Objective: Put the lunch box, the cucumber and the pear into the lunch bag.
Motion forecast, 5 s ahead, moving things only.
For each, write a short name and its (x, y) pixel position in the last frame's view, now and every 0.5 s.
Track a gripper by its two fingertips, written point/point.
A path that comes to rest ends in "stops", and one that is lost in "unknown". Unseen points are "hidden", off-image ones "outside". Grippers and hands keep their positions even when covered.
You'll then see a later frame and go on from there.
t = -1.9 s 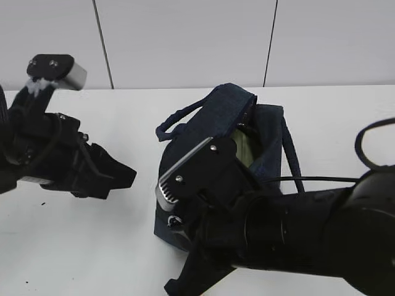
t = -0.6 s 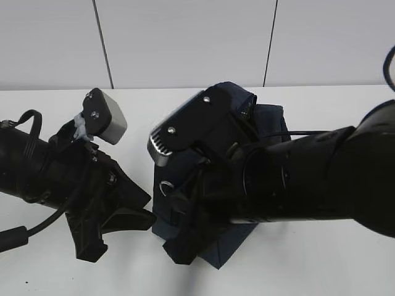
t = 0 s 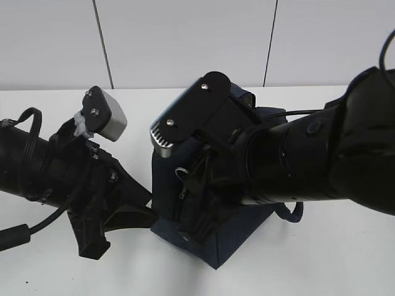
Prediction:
robot's left gripper: (152, 204)/(156, 219) (166, 215)/(170, 230) (171, 204)/(176, 216) (155, 213)/(160, 226) (157, 186)/(164, 197) (172, 191)/(172, 191) (171, 198)/(172, 199) (168, 213)/(169, 213) (165, 216)/(165, 216) (152, 187)/(156, 191) (163, 53)/(180, 61)
robot's right gripper: (192, 181)/(192, 181) (198, 168)/(198, 168) (198, 170)/(198, 170) (201, 172)/(201, 172) (200, 172)/(201, 172) (197, 162)/(197, 162) (210, 129)/(210, 129) (242, 91)/(243, 91) (263, 76)/(263, 76) (268, 98)/(268, 98) (263, 99)/(264, 99)

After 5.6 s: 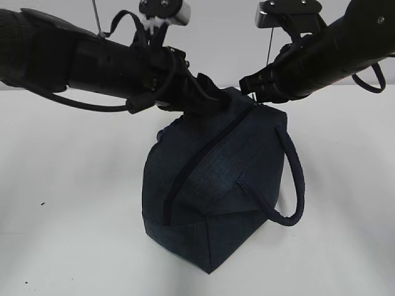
navy lunch bag: (216, 178) (212, 176) (201, 148) (199, 162) (195, 160) stops
robot's left gripper: (213, 94)/(228, 101) (223, 103)/(223, 103) (220, 80)/(220, 80) (211, 61)/(225, 67) (167, 93)/(185, 105) (23, 144)/(46, 156) outside stops
robot's right gripper: (261, 97)/(261, 97) (264, 96)/(264, 96) (286, 112)/(286, 112) (272, 107)/(284, 108) (282, 83)/(313, 81) outside outside stops

